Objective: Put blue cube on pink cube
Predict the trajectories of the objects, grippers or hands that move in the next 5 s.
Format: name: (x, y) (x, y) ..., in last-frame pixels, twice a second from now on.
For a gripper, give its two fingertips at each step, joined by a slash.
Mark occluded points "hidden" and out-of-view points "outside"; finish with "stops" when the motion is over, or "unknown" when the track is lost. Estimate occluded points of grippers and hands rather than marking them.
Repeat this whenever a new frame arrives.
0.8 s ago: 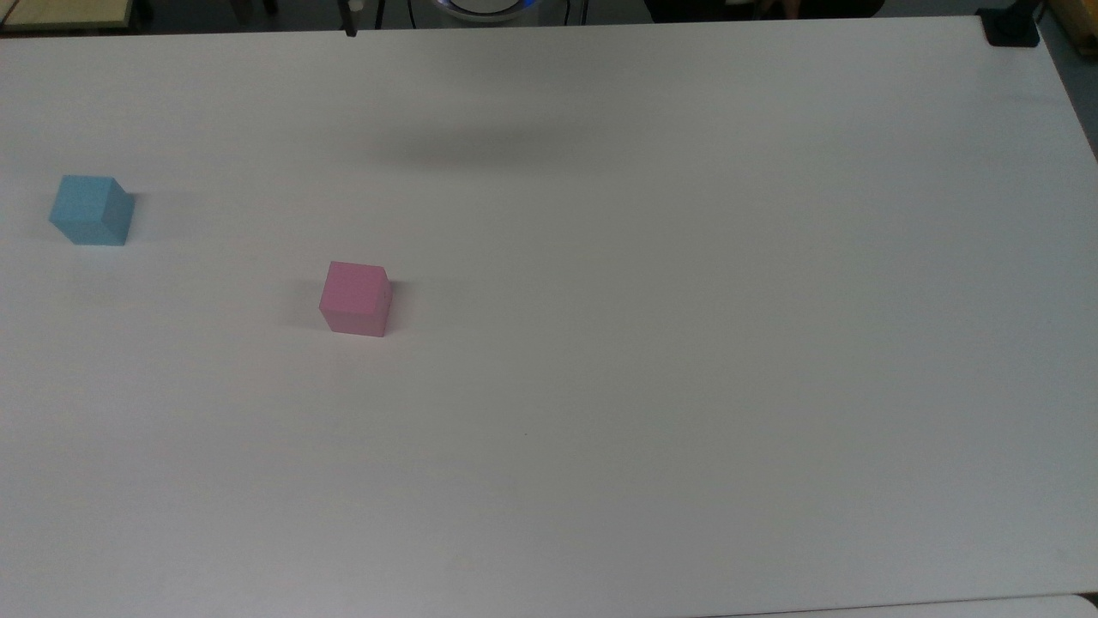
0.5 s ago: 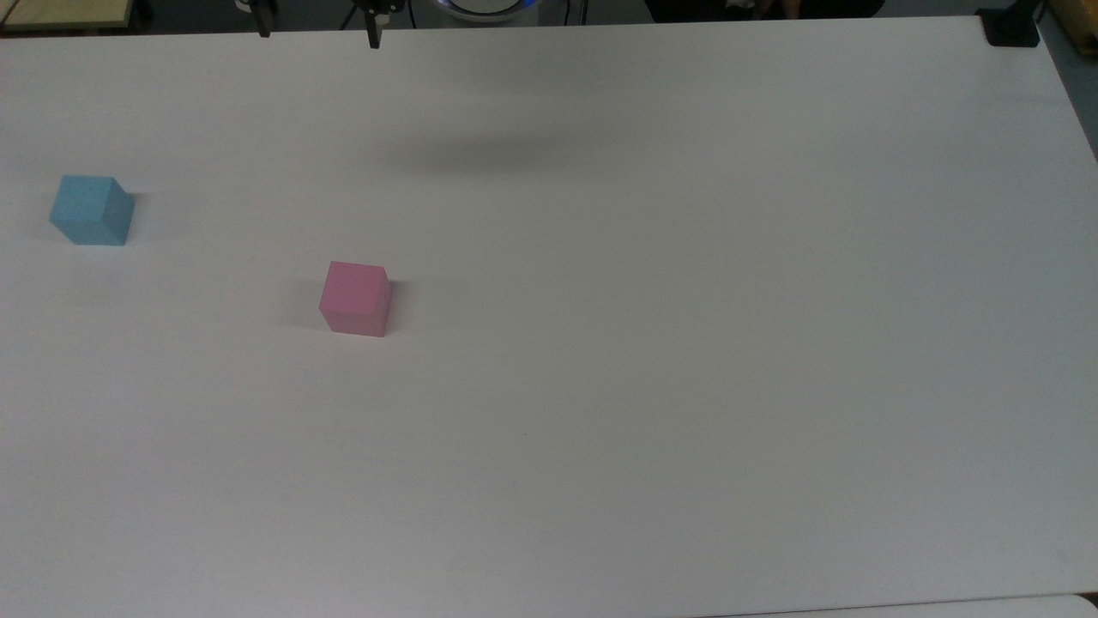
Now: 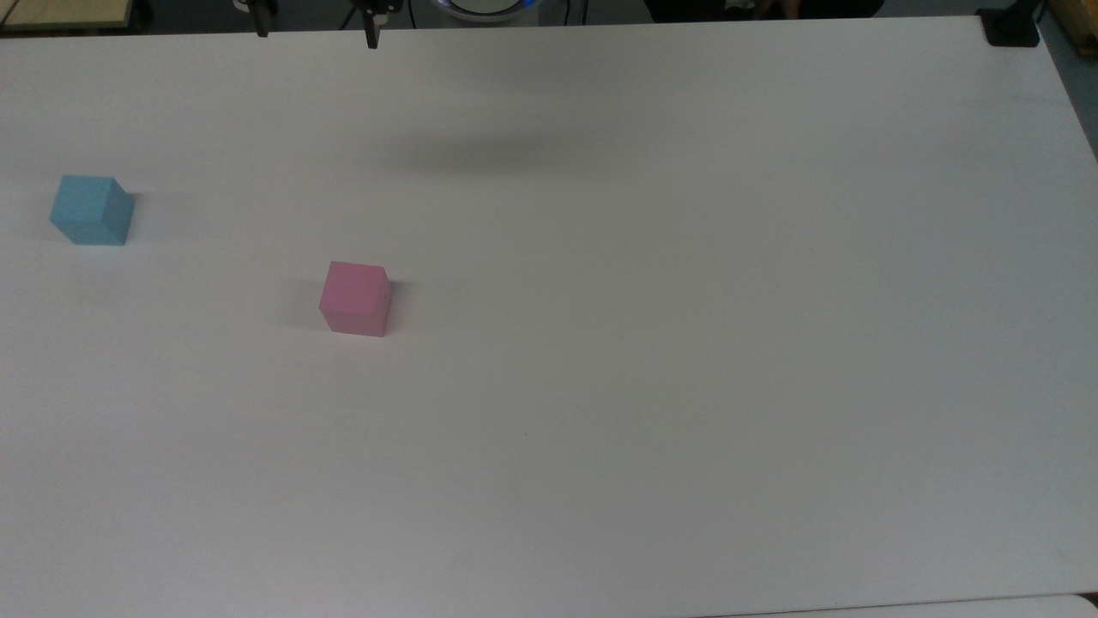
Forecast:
blue cube: (93, 209) (93, 209) (93, 209) (93, 209) (93, 209) (93, 209) (93, 209) (93, 209) (86, 211) (98, 161) (151, 105)
black robot gripper: (263, 36)/(372, 46) (212, 27)/(319, 38) (110, 45)/(212, 61) (81, 114)/(170, 117) (72, 178)/(158, 185) (43, 171)/(127, 185) (38, 193)/(122, 207) (41, 193)/(114, 206) (54, 194)/(108, 211) (64, 141)/(124, 159) (112, 85)/(179, 99)

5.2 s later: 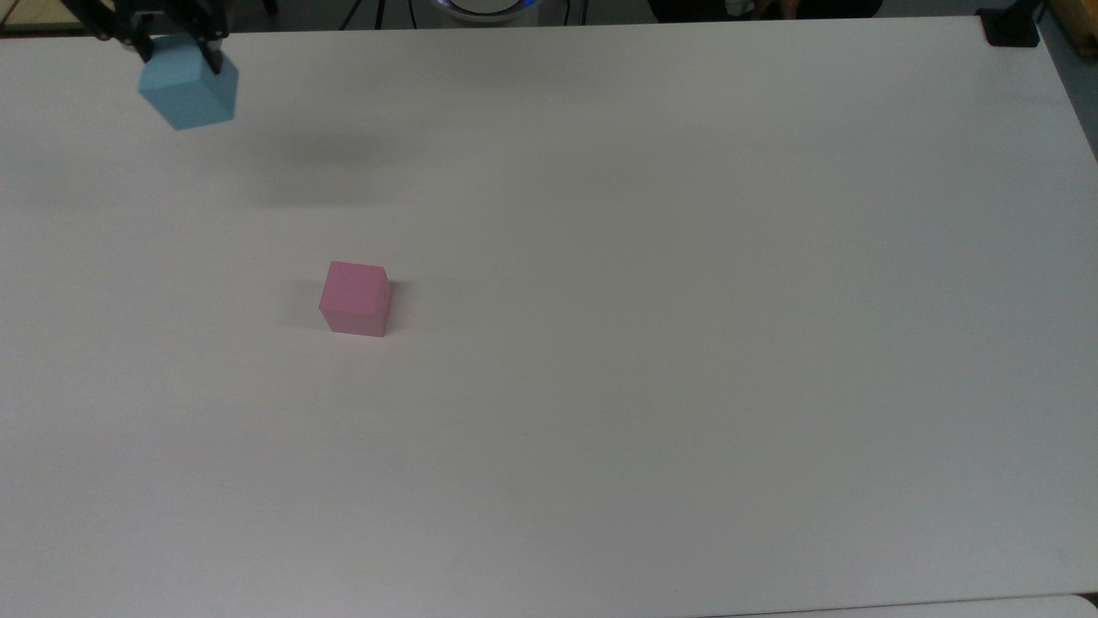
blue cube: (189, 82) (291, 101) (330, 204) (338, 255) (345, 278) stops
black robot gripper: (148, 62)/(218, 74) (250, 82)/(320, 90) (295, 189)/(359, 198) (305, 243)/(366, 251) (315, 266)/(374, 274) (312, 268)/(371, 280) (301, 267)/(377, 279) (247, 214)/(340, 238) (211, 136)/(311, 163) (317, 27)/(425, 29) (317, 27)/(425, 29)

